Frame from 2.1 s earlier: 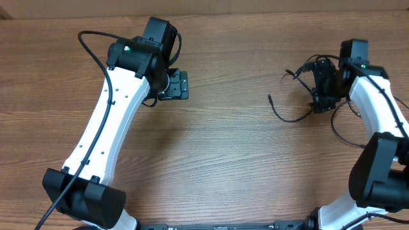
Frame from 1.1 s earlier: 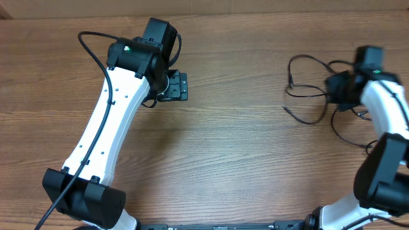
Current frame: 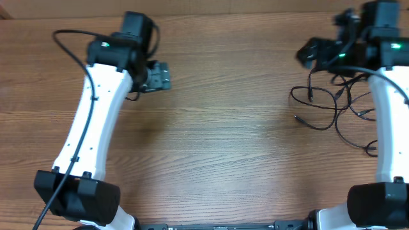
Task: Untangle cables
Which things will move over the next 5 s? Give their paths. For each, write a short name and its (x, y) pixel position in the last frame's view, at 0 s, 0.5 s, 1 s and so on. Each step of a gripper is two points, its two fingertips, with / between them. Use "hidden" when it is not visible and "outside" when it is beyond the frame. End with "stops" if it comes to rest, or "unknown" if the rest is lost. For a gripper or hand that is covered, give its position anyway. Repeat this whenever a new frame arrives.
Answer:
robot's left gripper: (130, 90)/(162, 84) (109, 116)/(144, 106) (107, 131)/(142, 121) (100, 142)/(136, 131) stops
robot's right gripper: (297, 58)/(325, 63) (274, 82)/(307, 82) (279, 98)/(313, 102) (300, 106)/(337, 110) (301, 111)/(339, 115) (296, 110)/(332, 114) (301, 100)/(339, 102) (304, 119)/(340, 117) (301, 124)/(337, 119) (283, 131)/(318, 123) (280, 134)/(314, 125)

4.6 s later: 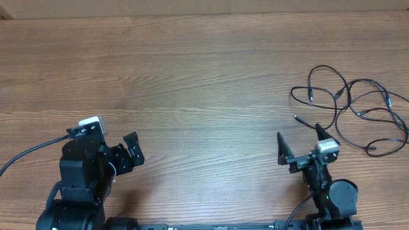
robot's left gripper: (99, 145)/(135, 134) (99, 145)/(135, 134) (99, 145)/(135, 134) (99, 145)/(135, 134) (102, 141)/(136, 131) (109, 135)/(140, 131) (112, 131)/(146, 131) (117, 134)/(151, 137) stops

